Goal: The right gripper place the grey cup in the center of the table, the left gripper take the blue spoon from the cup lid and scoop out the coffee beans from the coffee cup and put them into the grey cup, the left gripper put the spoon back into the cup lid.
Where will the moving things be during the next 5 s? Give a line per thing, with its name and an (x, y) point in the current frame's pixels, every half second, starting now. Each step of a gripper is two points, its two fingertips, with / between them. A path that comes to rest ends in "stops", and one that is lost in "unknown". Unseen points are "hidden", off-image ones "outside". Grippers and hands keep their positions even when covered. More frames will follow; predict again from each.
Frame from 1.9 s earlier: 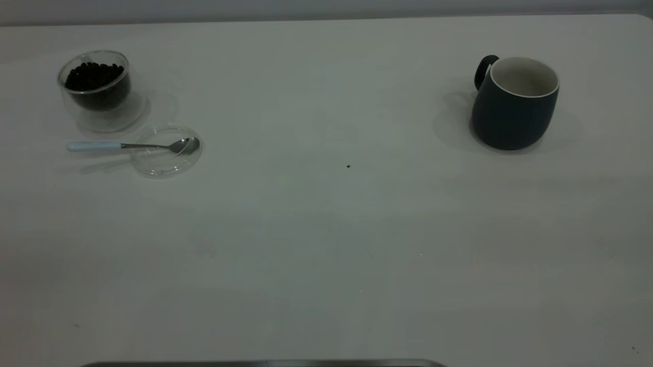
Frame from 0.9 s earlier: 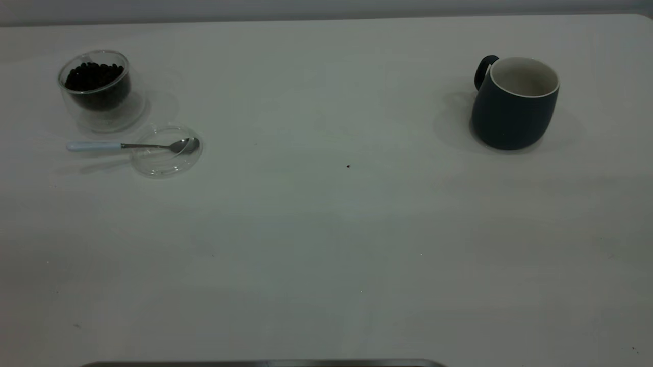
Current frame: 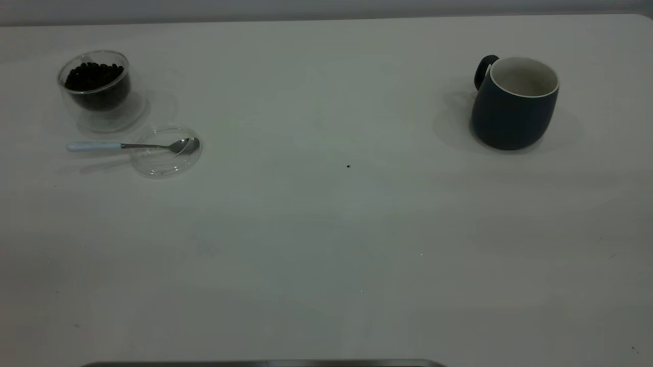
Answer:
dark grey cup: (514, 103) (514, 103) (514, 103) (514, 103) (500, 103) (397, 116) (319, 116) (310, 115) stops
robot's right gripper: outside outside outside (597, 122)/(595, 98) (549, 113)/(544, 87) (441, 122)/(439, 95) (335, 97)/(352, 75) outside outside outside outside

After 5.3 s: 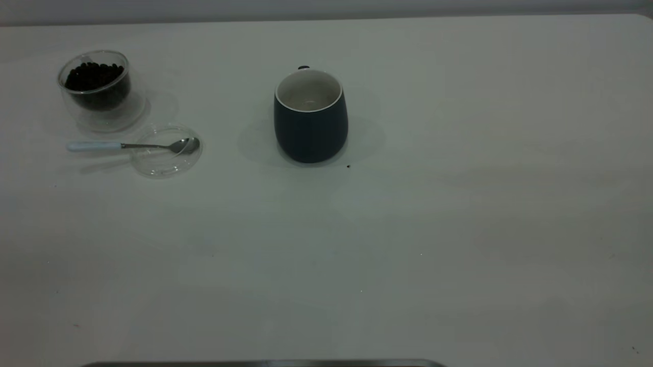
robot's left gripper: outside outside outside outside outside outside outside (4, 87)/(26, 44) (18, 153)/(33, 116) (48, 176)/(59, 144) (107, 164)/(115, 133)

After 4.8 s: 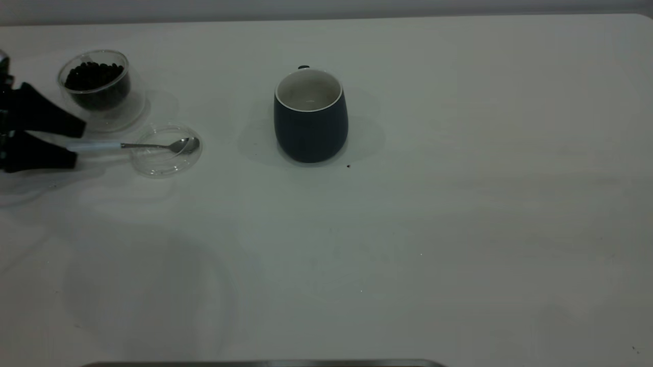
blue-handled spoon: (134, 146) (134, 146) (136, 142) (112, 136) (64, 65) (40, 35) (31, 38) (44, 47) (56, 70) stops
robot's left gripper: (92, 167)/(101, 137) (120, 164)/(128, 135) (123, 155)/(125, 147) (99, 145)/(100, 140) (35, 76)/(37, 71) (7, 36)/(8, 33) (3, 38)/(6, 37) (26, 53)/(29, 51) (43, 80)/(46, 77) stops

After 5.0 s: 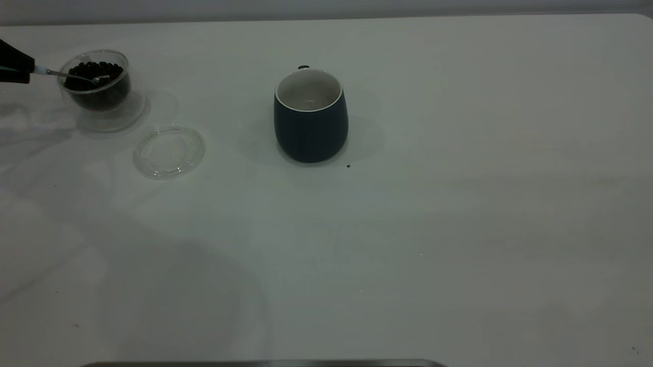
blue-handled spoon: (58, 73) (52, 66) (38, 67) (28, 69) (29, 60) (55, 47) (119, 42) (167, 45) (210, 50) (252, 56) (213, 46)
robot's left gripper: (46, 81)/(49, 74) (49, 76)/(51, 68) (21, 89)/(21, 81) (12, 81)/(12, 74) (12, 80)/(12, 72) (22, 56)/(22, 48) (106, 52)/(107, 44) (164, 50)/(166, 42) (209, 55)/(211, 48) (235, 62)/(237, 56) (233, 61)/(235, 60)

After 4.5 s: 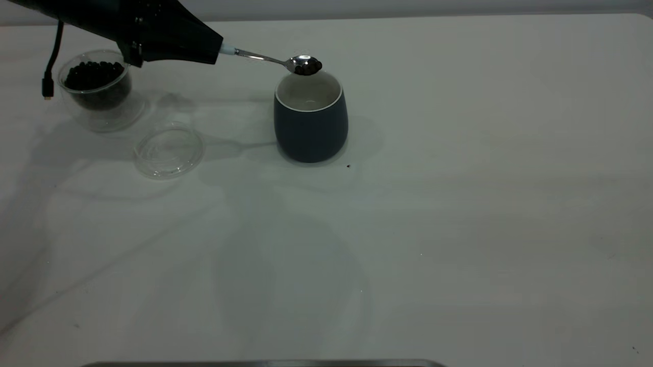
blue-handled spoon: (254, 56) (211, 46) (168, 36) (107, 75) (109, 111) (117, 126) (113, 128) (113, 125) (117, 123) (124, 132) (131, 141)
robot's left gripper: (235, 62)/(237, 56) (233, 61)/(235, 61) (192, 48)/(193, 42) (74, 94)/(76, 88) (93, 121)/(95, 116) (99, 129)/(100, 124) (96, 133)/(99, 128) (98, 130)/(101, 124) (101, 126)/(104, 120) (120, 146)/(122, 140) (118, 149)/(124, 138)

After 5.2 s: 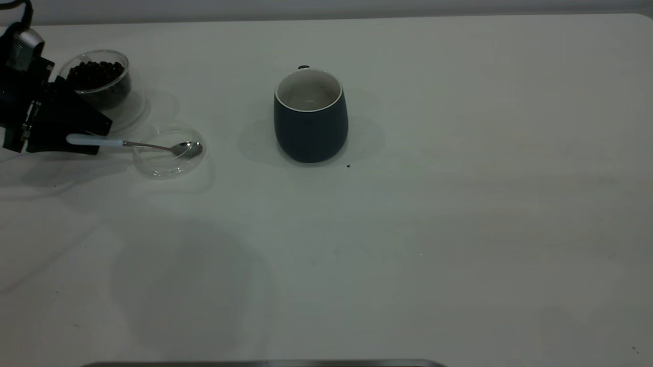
robot's left gripper: (115, 154)/(127, 134) (89, 152)/(106, 138) (26, 79)/(45, 60) outside outside outside outside outside outside outside outside

